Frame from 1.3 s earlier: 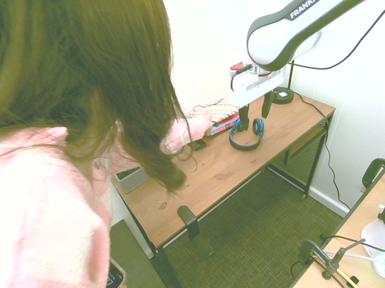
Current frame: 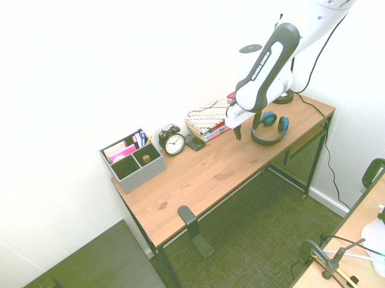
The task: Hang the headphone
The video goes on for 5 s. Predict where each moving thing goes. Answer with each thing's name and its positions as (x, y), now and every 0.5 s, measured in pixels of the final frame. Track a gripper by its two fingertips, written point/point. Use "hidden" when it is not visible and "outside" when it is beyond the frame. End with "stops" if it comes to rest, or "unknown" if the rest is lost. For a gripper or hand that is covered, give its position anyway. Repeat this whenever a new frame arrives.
black and blue headphones: (270, 128) (270, 128) (270, 128) (269, 128) (267, 125) (276, 116) (278, 131) (259, 193) (236, 235) (220, 247) (209, 251)
robot gripper: (239, 140)/(254, 130) (242, 141)/(255, 131) (244, 142)/(256, 133) (248, 141)/(254, 136) (252, 139)/(254, 137) (258, 129)/(261, 127) (256, 147)/(260, 146) (234, 207)/(238, 205) (211, 243)/(215, 241) (198, 253)/(201, 251) (188, 254)/(191, 252)

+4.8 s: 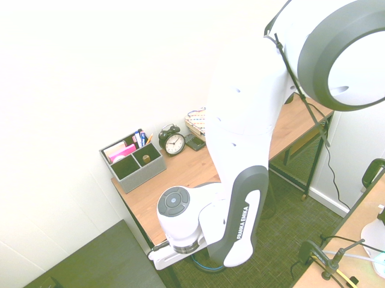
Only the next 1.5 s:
robot gripper: (190, 256)/(193, 253) (187, 255)/(196, 248) (185, 254)/(203, 242) (191, 225)/(213, 210)

